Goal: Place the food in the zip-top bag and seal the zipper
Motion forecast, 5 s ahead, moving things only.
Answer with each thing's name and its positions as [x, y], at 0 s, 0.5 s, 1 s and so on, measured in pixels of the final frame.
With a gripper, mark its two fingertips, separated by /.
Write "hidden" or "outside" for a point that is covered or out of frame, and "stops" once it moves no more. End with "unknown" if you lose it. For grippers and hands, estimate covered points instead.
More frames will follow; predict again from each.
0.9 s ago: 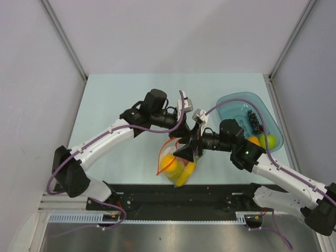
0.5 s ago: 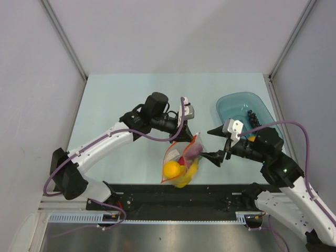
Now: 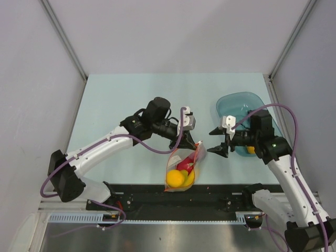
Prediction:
clear zip-top bag with orange zipper: [184, 168] [184, 169] [184, 168] [184, 167] [188, 166] [195, 164] [196, 163] [195, 164] [190, 166] [182, 169] [182, 169]
yellow lemon: [175, 178] [174, 178] [173, 177] [172, 176] [174, 174] [180, 173] [184, 176] [185, 177] [178, 175] [167, 176] [167, 176]
yellow banana: [190, 178] [191, 178] [191, 178] [191, 178] [194, 178] [200, 176] [203, 175] [204, 175] [197, 176] [187, 180] [187, 181]
purple onion: [198, 155] [200, 155] [201, 155] [202, 155] [206, 156] [211, 154] [211, 151] [211, 152] [208, 154] [203, 162] [203, 163]
red dragon fruit: [186, 164] [186, 165] [187, 166] [187, 166] [193, 167] [200, 166] [201, 164] [201, 164] [196, 166] [189, 170] [189, 170]
yellow-green fruit: [183, 176] [183, 176] [182, 176] [181, 176] [184, 175] [190, 174] [194, 175] [194, 175] [188, 175] [178, 177] [177, 177]
robot's left gripper: [197, 149]/[197, 149] [197, 150]/[197, 150] [192, 139]/[192, 150] [201, 138]/[203, 150] [201, 143]/[201, 145] [185, 149]/[185, 151] [184, 133]/[188, 147] [200, 143]/[202, 148] [197, 150]/[197, 150] [192, 155]/[192, 155] [188, 146]/[189, 158]
robot's right gripper: [207, 149]/[209, 134] [199, 149]/[198, 145] [199, 146]/[199, 146] [199, 145]/[199, 145] [201, 144]/[201, 144] [207, 139]/[207, 139] [208, 137]/[208, 137] [207, 138]/[207, 138] [205, 154]/[205, 134] [197, 152]/[197, 144] [198, 149]/[198, 149]

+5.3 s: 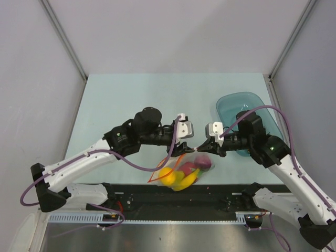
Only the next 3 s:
clear zip-top bag with orange zipper: [182, 170] [182, 170] [182, 170] [187, 163] [186, 153] [179, 161] [176, 147]
yellow lemon: [167, 176] [167, 176] [167, 176] [168, 163] [168, 150] [161, 153] [162, 136]
yellow banana: [187, 181] [187, 181] [187, 181] [184, 175] [179, 162] [170, 172] [166, 156]
purple onion: [203, 163] [203, 163] [203, 163] [206, 161] [203, 154] [196, 165] [191, 150]
red dragon fruit: [189, 170] [189, 170] [189, 170] [191, 165] [187, 154] [180, 171] [176, 163]
yellow-green fruit: [177, 177] [177, 177] [177, 177] [177, 168] [174, 154] [164, 163] [163, 149]
robot's left gripper: [193, 136]/[195, 150] [198, 144]/[198, 155] [196, 151]/[196, 151] [178, 152]/[178, 152] [154, 143]/[154, 143] [148, 146]/[148, 146] [149, 125]/[151, 127]
robot's right gripper: [197, 149]/[197, 149] [197, 149]/[197, 149] [199, 150]/[199, 150] [208, 142]/[208, 142] [214, 138]/[214, 138] [205, 140]/[205, 140] [196, 124]/[196, 124]

